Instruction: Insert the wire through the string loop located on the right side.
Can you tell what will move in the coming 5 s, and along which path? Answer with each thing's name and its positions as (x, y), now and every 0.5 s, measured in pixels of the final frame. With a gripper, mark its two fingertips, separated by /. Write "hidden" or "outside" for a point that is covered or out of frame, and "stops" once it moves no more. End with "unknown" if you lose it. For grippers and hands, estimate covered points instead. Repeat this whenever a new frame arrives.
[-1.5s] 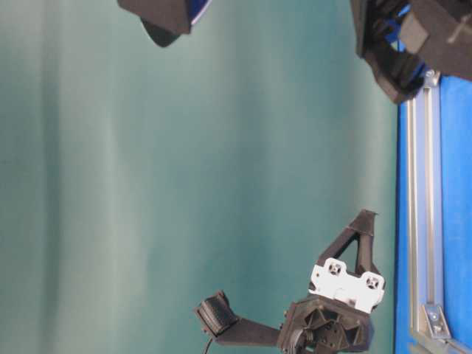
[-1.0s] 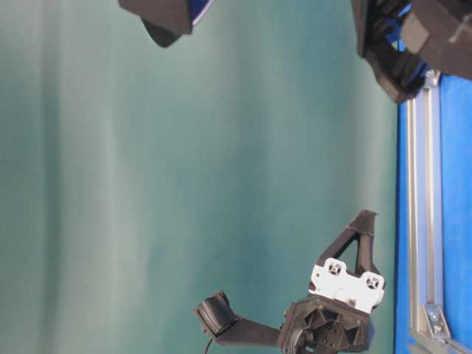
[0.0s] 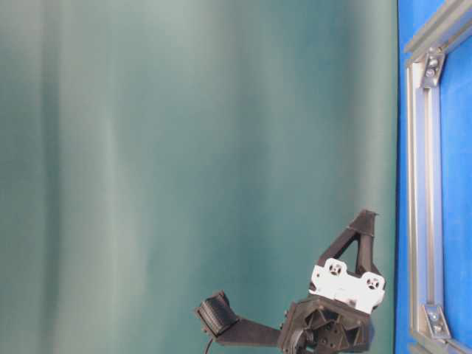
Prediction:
left gripper: (372, 212)/(370, 212) (372, 212)/(371, 212) (373, 212)/(371, 212) (373, 212)/(372, 212) (373, 212)/(372, 212) (373, 212)/(372, 212) (373, 212)/(372, 212) (373, 212)/(372, 212) (373, 212)/(372, 212) (378, 209)/(376, 209) (395, 199)/(393, 199)

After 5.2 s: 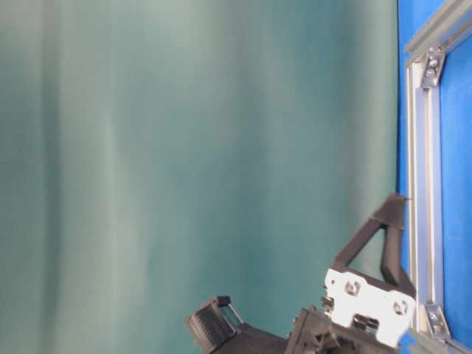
left gripper: (402, 195)/(400, 195) (466, 200)/(463, 200) (471, 191)/(468, 191) (435, 58)/(431, 58) (431, 0)/(425, 0) (454, 0)/(434, 0) outside outside outside outside outside

